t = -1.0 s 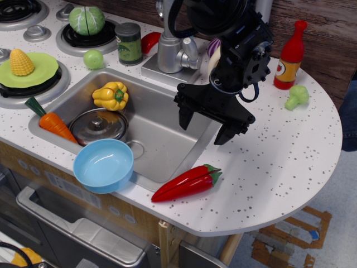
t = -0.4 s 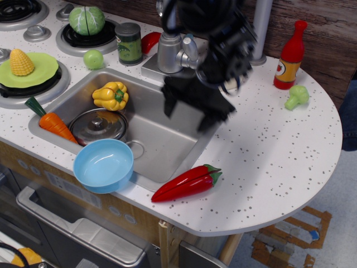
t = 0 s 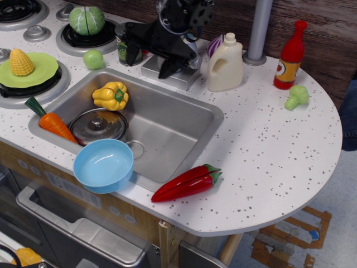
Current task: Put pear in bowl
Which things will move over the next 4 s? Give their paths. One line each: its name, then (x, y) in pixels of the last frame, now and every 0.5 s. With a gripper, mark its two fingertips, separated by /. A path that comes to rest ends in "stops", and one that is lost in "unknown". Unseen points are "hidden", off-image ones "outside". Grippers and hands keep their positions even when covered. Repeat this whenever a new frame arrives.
small green pear: (94, 60) (94, 60) (94, 60) (93, 60) (91, 60) (116, 39) (142, 80) (131, 114) (110, 128)
black robot gripper: (130, 65)/(162, 78) (99, 56)/(130, 65) (84, 56)/(114, 60) (79, 63)/(109, 65) (77, 64)/(103, 65) (99, 45)/(129, 47) (123, 88)/(158, 90) (112, 123)/(147, 123) (90, 141)/(127, 136)

